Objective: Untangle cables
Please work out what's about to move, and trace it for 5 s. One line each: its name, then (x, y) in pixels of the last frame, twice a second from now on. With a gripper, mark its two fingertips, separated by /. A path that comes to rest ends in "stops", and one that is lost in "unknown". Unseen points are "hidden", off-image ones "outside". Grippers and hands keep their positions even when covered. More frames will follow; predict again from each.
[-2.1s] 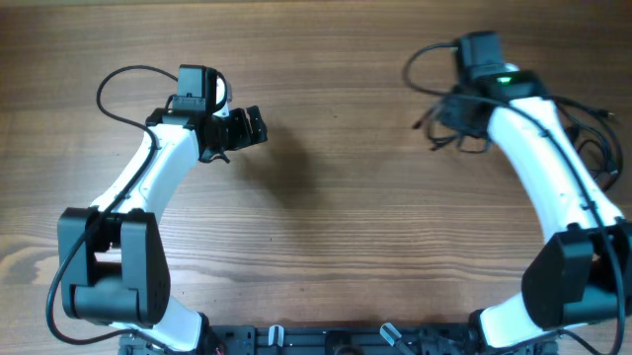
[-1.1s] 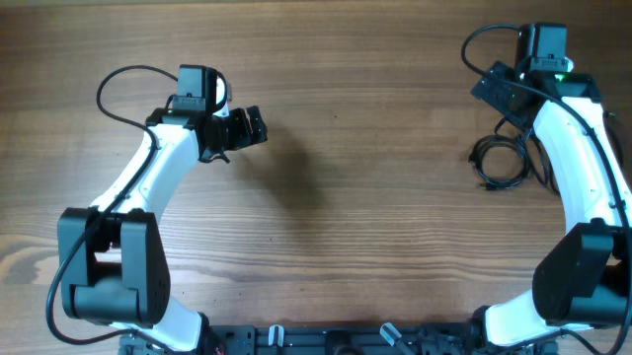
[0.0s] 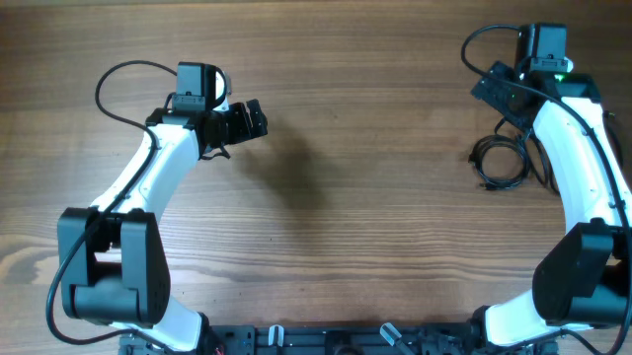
robot's right gripper: (488, 89)/(529, 119) (488, 89)/(529, 119) (520, 62)/(563, 99) (559, 72)/(608, 114) (576, 168)/(627, 207) (565, 208)/(611, 234) (523, 177)/(573, 170) (456, 176)/(504, 174) (437, 188)/(490, 178) stops

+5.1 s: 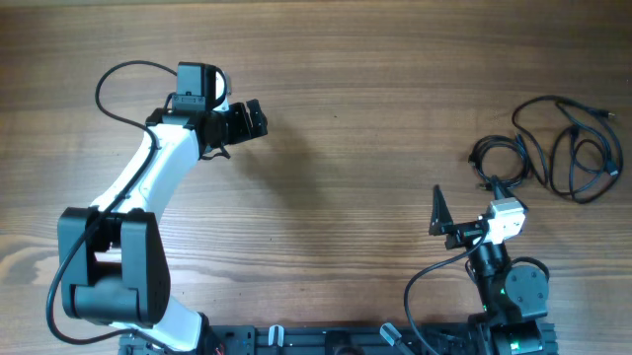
robot's left gripper: (225, 132)/(266, 121) (240, 99)/(289, 98) (227, 112)/(278, 113) (242, 146)/(284, 149) (237, 198)/(277, 202) (214, 192)/(260, 201) (187, 185)/(240, 194) stops

